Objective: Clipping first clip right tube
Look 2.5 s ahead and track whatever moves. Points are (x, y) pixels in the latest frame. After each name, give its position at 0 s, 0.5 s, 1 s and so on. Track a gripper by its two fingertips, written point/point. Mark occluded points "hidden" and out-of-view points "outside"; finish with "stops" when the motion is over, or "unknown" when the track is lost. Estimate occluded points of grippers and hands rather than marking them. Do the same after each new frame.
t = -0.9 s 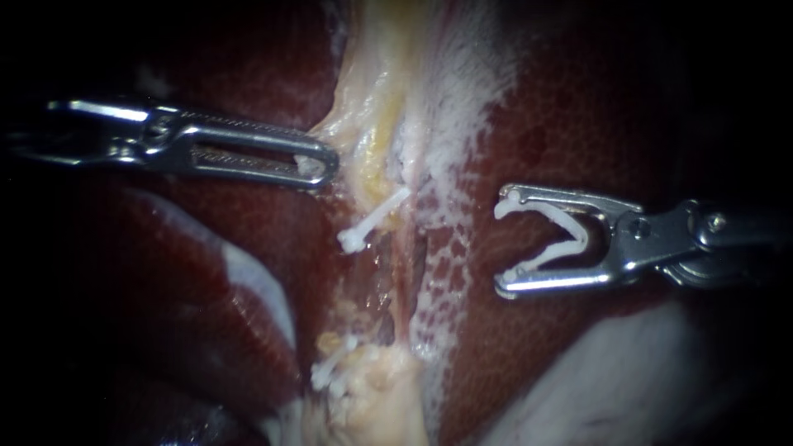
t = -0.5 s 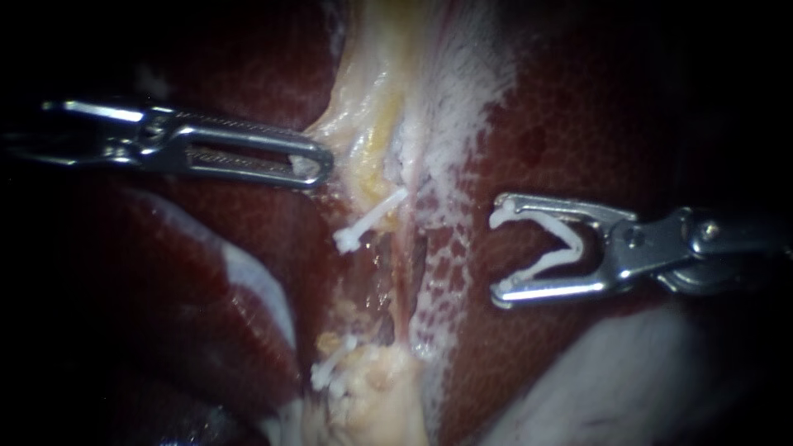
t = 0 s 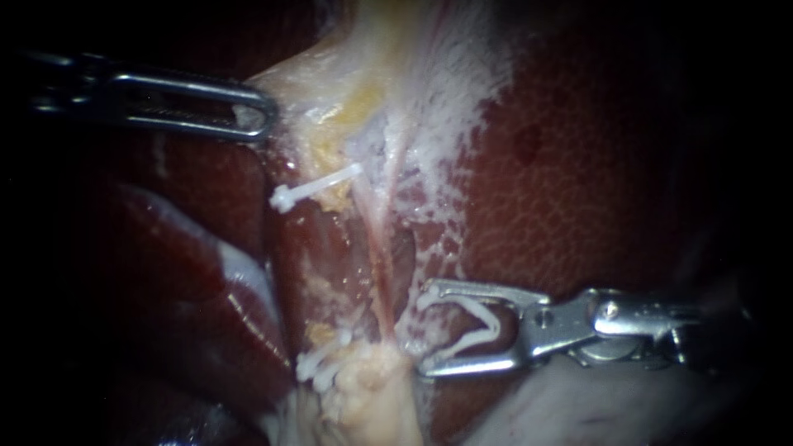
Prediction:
white V-shaped surgical clip: (460, 332) (423, 331) (383, 346) (375, 345) (378, 342) (387, 343)
left gripper: (271, 108)/(269, 126) (259, 97)/(255, 116) stops
right gripper: (423, 287)/(418, 369) (389, 290)/(380, 368) (359, 305)/(339, 384) (343, 313)/(329, 380) (339, 323)/(332, 356) (344, 332)/(344, 356)

